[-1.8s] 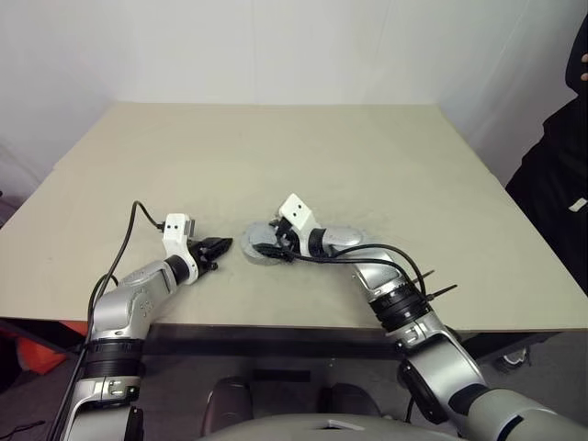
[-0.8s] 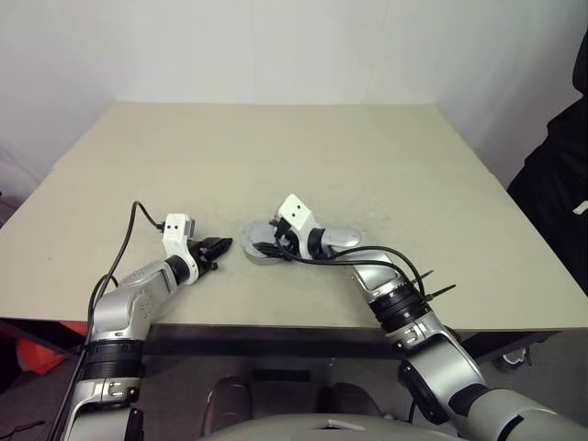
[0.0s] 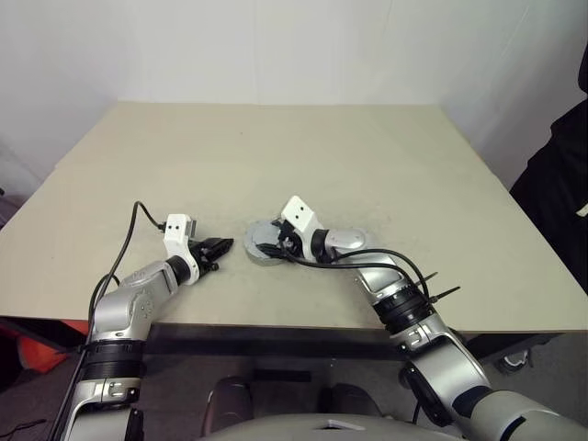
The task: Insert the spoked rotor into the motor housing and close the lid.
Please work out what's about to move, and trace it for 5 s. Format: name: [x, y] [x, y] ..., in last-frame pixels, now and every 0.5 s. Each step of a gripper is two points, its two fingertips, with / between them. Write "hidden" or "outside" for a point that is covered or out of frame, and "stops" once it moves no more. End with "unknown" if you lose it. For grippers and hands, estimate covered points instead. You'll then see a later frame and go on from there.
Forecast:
round grey lid: [266, 239] [266, 240] [265, 240] [268, 238] [271, 239] [270, 239] [267, 239] [264, 237] [263, 235] [265, 215] [263, 173]
round grey motor housing: [266, 245] [266, 245] [266, 245] [269, 244] [271, 245] [270, 245] [267, 245] [264, 244] [264, 242] [265, 222] [264, 181]
left gripper: [234, 239]/[230, 241] [235, 239]/[231, 241] [263, 216]/[258, 220] [268, 232]/[263, 236] [271, 232]/[265, 235] [265, 232]/[261, 236] [256, 232]/[252, 237] [248, 233]/[246, 239] [242, 232]/[240, 238] [229, 216]/[227, 223] [218, 188]/[220, 201]
right gripper: [255, 245]/[271, 222] [256, 245]/[271, 222] [255, 246]/[270, 222] [258, 246]/[275, 220] [285, 218]/[306, 197] [285, 219]/[304, 214] [273, 233]/[285, 238] [256, 233]/[266, 246] [254, 229]/[262, 243] [261, 207]/[265, 223] [262, 164]/[265, 183]

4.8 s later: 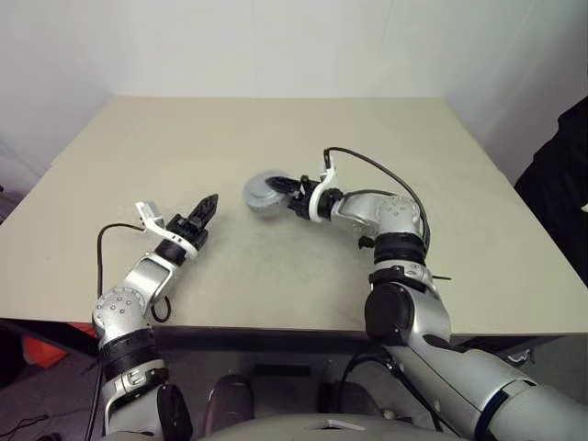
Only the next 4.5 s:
round grey lid: [267, 189] [257, 150] [251, 165] [249, 172] [243, 178] [187, 200] [153, 210] hidden [151, 213] [149, 214]
round grey motor housing: [268, 197] [258, 158] [252, 172] [250, 179] [244, 184] [189, 206] [155, 216] hidden [153, 219] [151, 220]
left gripper: [218, 194]/[216, 201] [219, 180]/[227, 201] [229, 161]/[237, 189] [236, 158]/[241, 183] [233, 167]/[236, 187] [176, 190]/[180, 207] [159, 196]/[156, 206] [203, 185]/[180, 180] [252, 214]/[226, 196] [273, 232]/[251, 209]
right gripper: [266, 180]/[268, 198] [256, 140]/[260, 161] [248, 155]/[253, 175] [245, 163]/[250, 182] [249, 161]/[264, 181] [264, 160]/[284, 183] [282, 164]/[302, 180] [306, 174]/[332, 168] [320, 209]/[342, 187] [321, 226]/[340, 200]

